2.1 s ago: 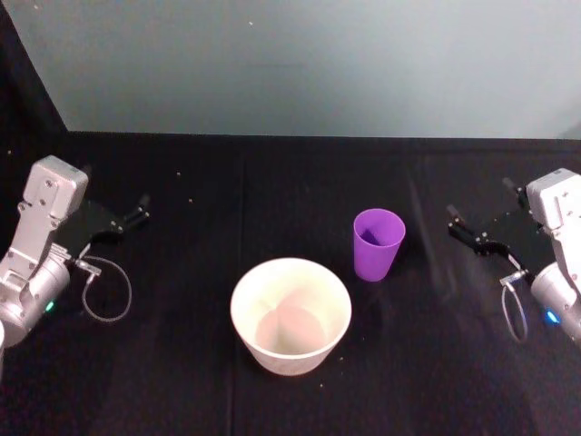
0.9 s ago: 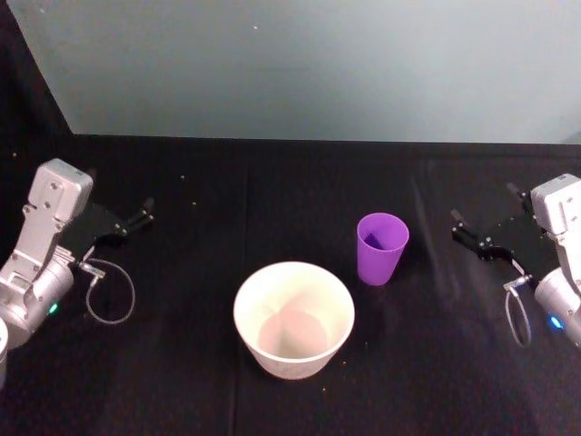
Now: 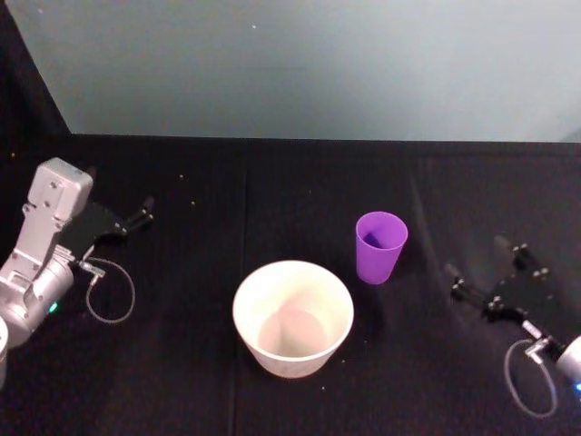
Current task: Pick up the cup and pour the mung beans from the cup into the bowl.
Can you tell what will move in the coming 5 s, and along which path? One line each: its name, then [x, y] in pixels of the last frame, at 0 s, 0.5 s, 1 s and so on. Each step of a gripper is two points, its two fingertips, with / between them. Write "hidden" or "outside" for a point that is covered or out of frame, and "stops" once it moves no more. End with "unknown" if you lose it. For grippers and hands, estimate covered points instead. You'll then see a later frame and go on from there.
purple plastic cup: [380, 246] [380, 243] [376, 242] [370, 240] [370, 242] [371, 243] [401, 215] [442, 178] [463, 167] [467, 164] [467, 163]
robot's right gripper: [444, 268]/[491, 239] [393, 271]/[437, 241] [365, 251]/[408, 223] [346, 247]/[389, 219] [342, 239]/[385, 211] [345, 237]/[381, 214] [364, 214]/[398, 193] [426, 158]/[465, 136] [438, 154]/[478, 128] stops

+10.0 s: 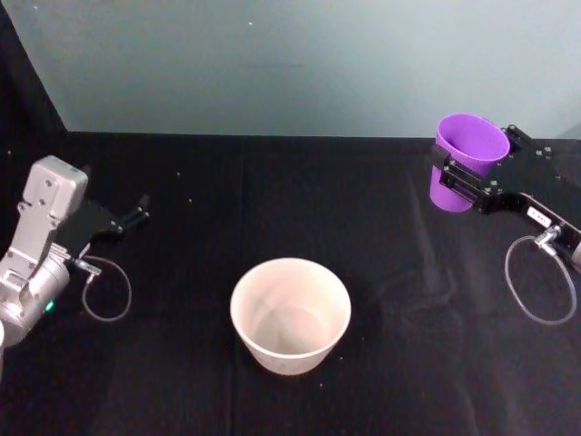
purple plastic cup: [467, 162] [467, 162] [467, 164] [467, 165] [467, 165] [467, 165] [469, 164] [471, 163] [471, 162] [458, 160] [416, 167]
robot's right gripper: [437, 154]/[477, 128] [437, 154]/[477, 128] [437, 154]/[477, 128] [437, 154]/[477, 128] [437, 154]/[477, 128] [437, 154]/[477, 128] [437, 154]/[477, 128] [437, 154]/[477, 128] [437, 154]/[477, 128] [429, 150]/[469, 125] [379, 166]/[416, 138]

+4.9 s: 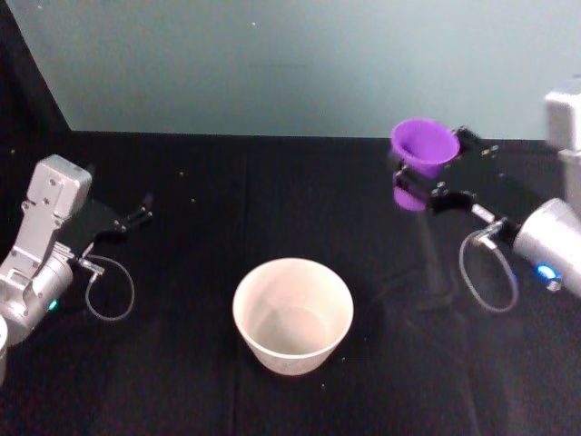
purple plastic cup: [422, 162] [392, 186] [361, 211] [355, 223] [355, 232] [352, 241] [350, 241] [349, 239] [348, 236] [349, 233] [351, 230]
green mung beans: hidden hidden [366, 220] [359, 230] [351, 243] [345, 256] [338, 260] [326, 275] [306, 304] [292, 325] [291, 328]
robot's right gripper: [389, 158]/[426, 131] [356, 206]/[387, 169] [338, 227]/[357, 184] [331, 239]/[338, 198] [328, 250]/[332, 212] [327, 264]/[326, 229] [326, 265]/[322, 234] [326, 262]/[320, 234] [326, 260]/[318, 234] [325, 254]/[313, 233] [328, 248]/[310, 235]

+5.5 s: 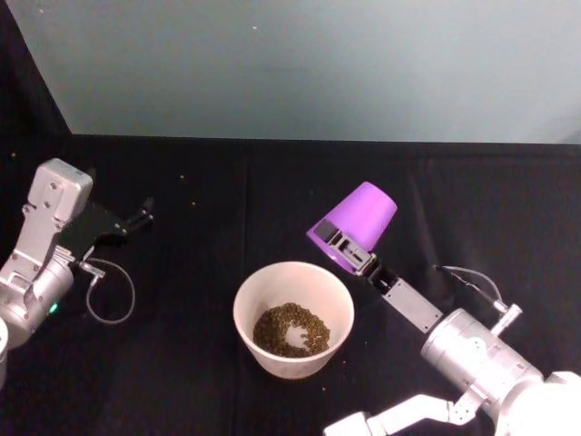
purple plastic cup: [353, 227] [388, 203] [420, 200] [410, 225] [401, 245] [394, 251] [390, 258] [389, 263] stops
robot's right gripper: [330, 246]/[314, 232] [354, 218]/[363, 185] [386, 209]/[421, 173] [387, 226]/[423, 199] [373, 244]/[406, 218] [369, 249]/[401, 224] [363, 257]/[395, 232] [363, 259]/[394, 235] [359, 262]/[402, 228] [394, 220]/[445, 191] [477, 217]/[542, 198]

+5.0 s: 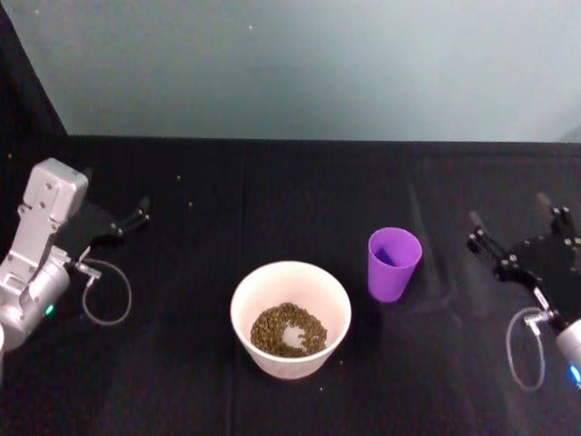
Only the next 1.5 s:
robot's right gripper: [477, 217]/[542, 198] [492, 234]/[557, 218] stops

